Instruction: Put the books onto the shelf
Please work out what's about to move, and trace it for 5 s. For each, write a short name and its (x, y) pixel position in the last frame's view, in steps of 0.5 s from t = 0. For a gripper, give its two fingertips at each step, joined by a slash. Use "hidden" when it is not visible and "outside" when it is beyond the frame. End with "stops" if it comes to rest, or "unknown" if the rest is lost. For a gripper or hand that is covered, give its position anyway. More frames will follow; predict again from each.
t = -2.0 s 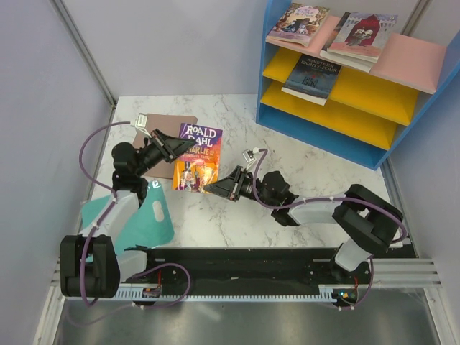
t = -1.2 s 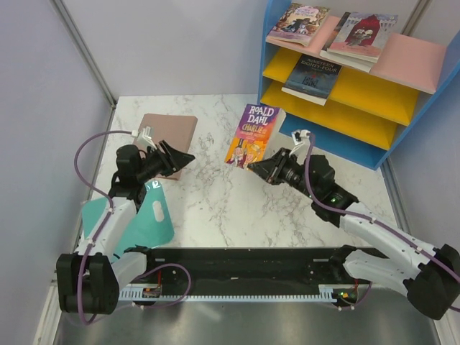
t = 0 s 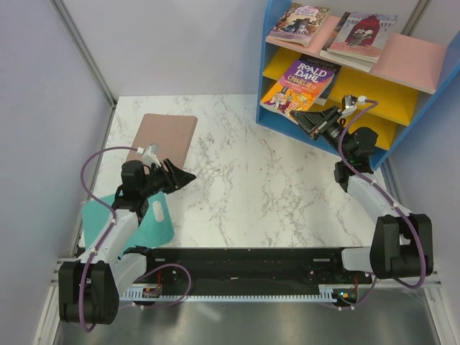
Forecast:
purple and orange Roald Dahl book: (298, 90) (305, 87) (310, 84) (313, 81) (317, 79) stops
robot's left gripper: (188, 178)/(194, 176) (188, 179)/(194, 176) (188, 181)/(195, 178) (189, 182)/(195, 179) (189, 182)/(195, 179) (191, 185)/(197, 183) (192, 185)/(197, 183) stops
robot's right gripper: (291, 113)/(291, 114) (300, 109)/(300, 110) (306, 106)/(306, 106) (309, 98)/(308, 99) (312, 99)/(312, 100) (313, 93)/(312, 100) (314, 94)/(312, 104) (314, 104)/(314, 105) (314, 102)/(314, 103) (318, 100)/(318, 101) (312, 101)/(313, 102)

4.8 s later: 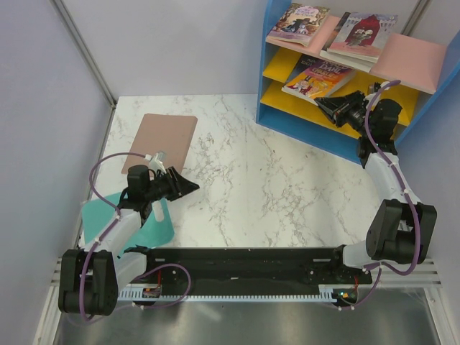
purple and orange Roald Dahl book: (320, 78) (311, 81) (311, 82) (311, 82) (310, 82) (310, 82) (310, 79) (310, 77) stops
robot's right gripper: (316, 100)/(316, 102) (309, 104)/(309, 106) (308, 103)/(310, 113) (309, 107)/(313, 117) (301, 119)/(301, 119) (298, 113)/(298, 113) (302, 110)/(302, 110) (306, 107)/(306, 107) (304, 107)/(304, 107) (282, 106)/(282, 106) (271, 97)/(271, 97)

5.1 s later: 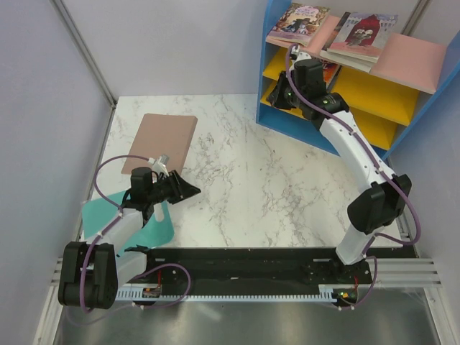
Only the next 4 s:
robot's right gripper: (268, 99)/(268, 99) (276, 102)/(276, 102) (286, 100)/(286, 100) (291, 99)/(291, 99) (291, 97)/(291, 97) (292, 96)/(293, 96) (291, 95)/(292, 95) (289, 94)/(292, 94) (272, 135)/(285, 134)

